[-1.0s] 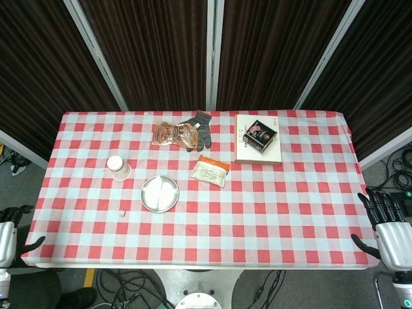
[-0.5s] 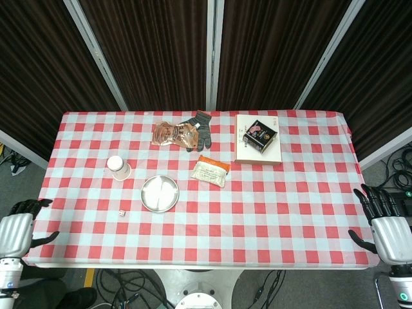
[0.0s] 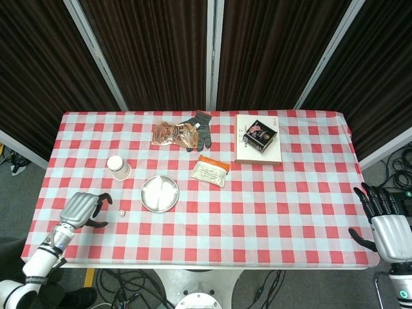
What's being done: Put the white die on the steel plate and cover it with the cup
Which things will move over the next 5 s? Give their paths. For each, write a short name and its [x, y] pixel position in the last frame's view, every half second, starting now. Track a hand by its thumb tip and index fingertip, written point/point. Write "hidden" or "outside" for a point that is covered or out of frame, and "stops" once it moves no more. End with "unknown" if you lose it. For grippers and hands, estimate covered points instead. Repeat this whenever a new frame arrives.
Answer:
white die: [122, 213] [122, 213] [122, 211] [133, 203] [155, 194] [169, 194] [169, 194] [169, 194] [169, 194] [169, 194] hidden
white paper cup: [119, 168] [119, 168] [119, 168] [119, 168] [119, 168] [119, 168] [119, 168] [119, 168] [124, 171] [148, 181] [161, 188]
left robot hand: [107, 223]/[111, 203] [117, 220]/[121, 206] [124, 216]/[125, 207] [134, 206]/[135, 198] [145, 198]/[146, 184] [127, 191]/[126, 168] [110, 180]/[103, 156] [117, 176]/[109, 155] [125, 176]/[117, 160] [148, 186]/[143, 168] [161, 194]/[158, 176]
right robot hand: [350, 229]/[354, 188] [350, 230]/[355, 188] [351, 230]/[356, 189] [355, 231]/[362, 190] [360, 232]/[368, 190] [359, 231]/[366, 189] stops

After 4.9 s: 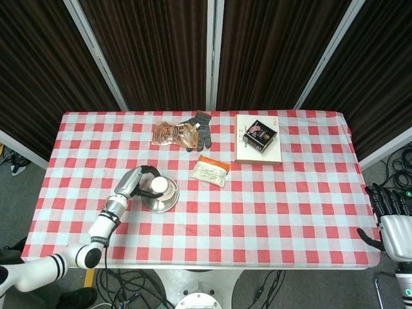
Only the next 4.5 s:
white paper cup: [162, 189] [155, 187] [150, 185] [148, 185] [146, 184] [149, 188] [141, 181] [140, 181] [133, 171] [125, 162]
round steel plate: [160, 194] [156, 192] [153, 190] [152, 188] [152, 189] [152, 190] [148, 186] stops
left robot hand: [162, 194]/[160, 176] [156, 192]/[152, 175] [151, 190]/[146, 173] [149, 191]/[145, 173] [147, 190]/[142, 172] [152, 196]/[149, 179] [141, 187]/[136, 170] [141, 186]/[135, 168] [134, 176]/[128, 159] [124, 168]/[115, 142]

